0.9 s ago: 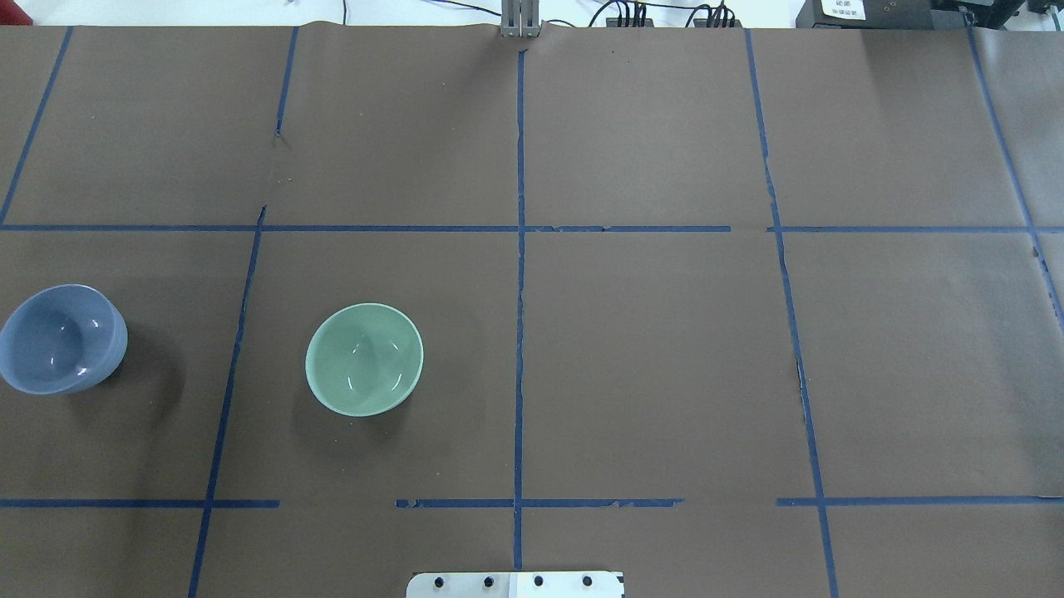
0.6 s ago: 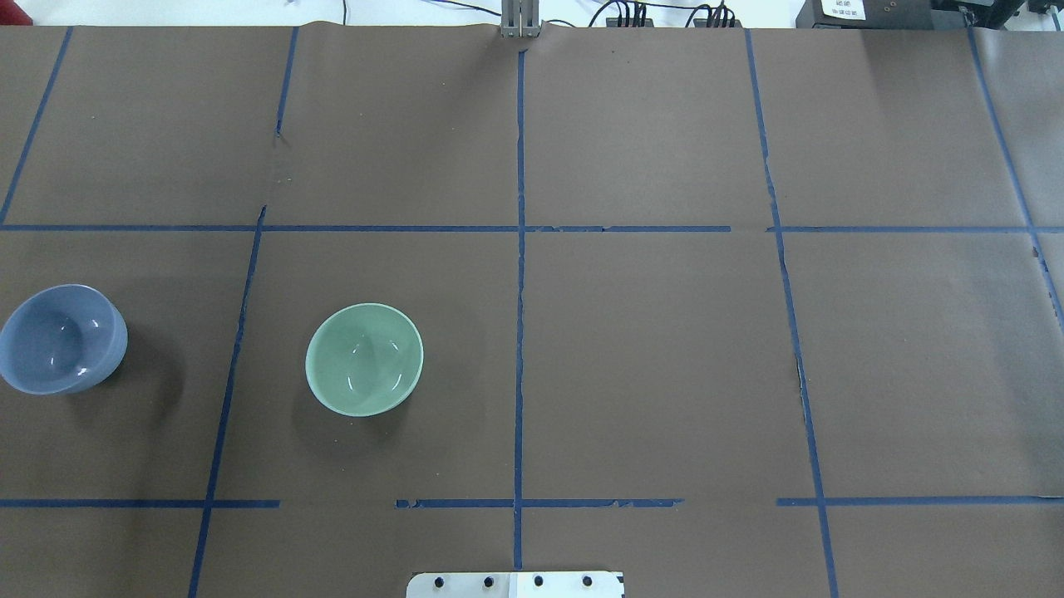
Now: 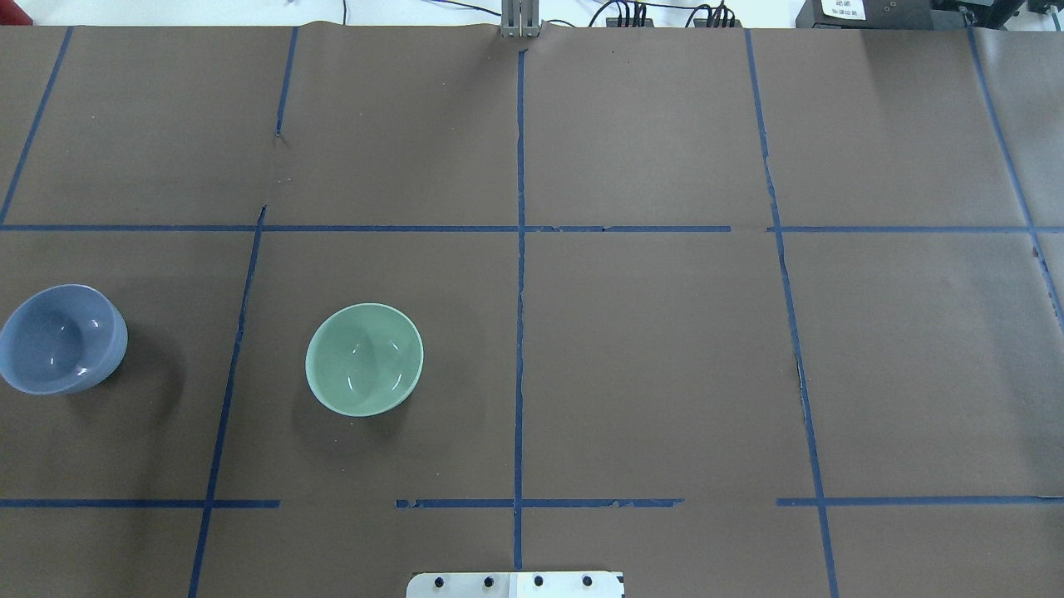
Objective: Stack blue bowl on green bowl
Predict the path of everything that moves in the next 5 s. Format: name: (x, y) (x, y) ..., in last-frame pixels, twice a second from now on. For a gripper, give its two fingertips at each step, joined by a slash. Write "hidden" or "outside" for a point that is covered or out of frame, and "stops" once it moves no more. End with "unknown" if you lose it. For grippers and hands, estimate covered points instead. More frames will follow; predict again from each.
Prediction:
blue bowl: (63, 339) (63, 339) (63, 339) (63, 339) (71, 323) (142, 307) (218, 290) (294, 287) (335, 311) (348, 328) (355, 339)
black robot gripper: outside outside (8, 307)/(0, 311) (33, 320)/(10, 324) (26, 321)/(12, 324) (94, 310)/(81, 313) (168, 298)/(156, 302) (243, 300)/(231, 303) (285, 322)/(274, 325) (300, 337)/(290, 341) (308, 346)/(298, 350)

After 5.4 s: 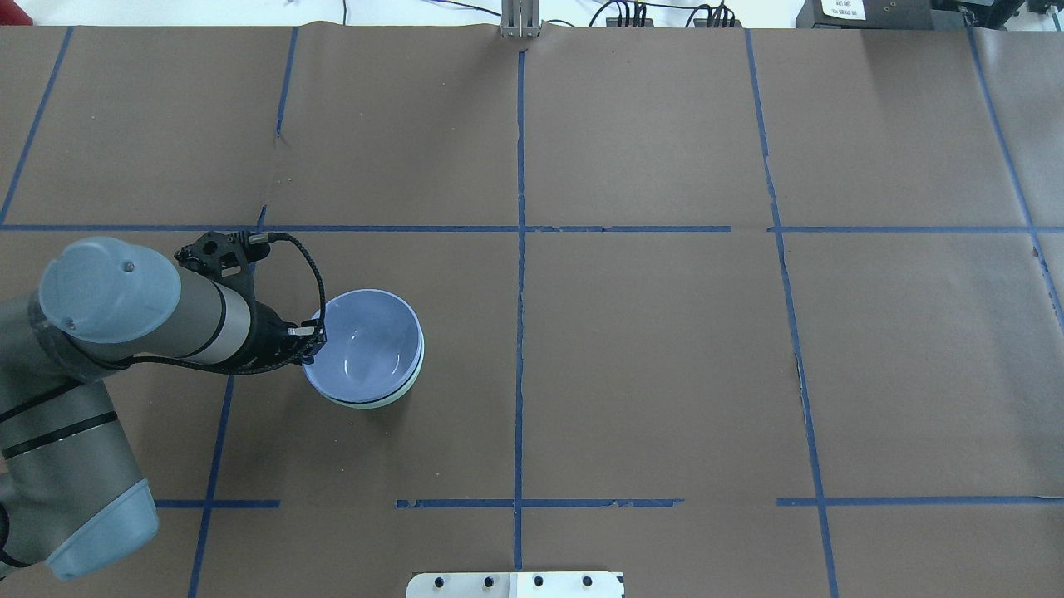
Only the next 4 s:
black robot gripper: (316, 352)/(306, 355) (321, 344)/(299, 349) (300, 307)/(272, 313) (136, 264)/(103, 266) outside outside outside outside outside

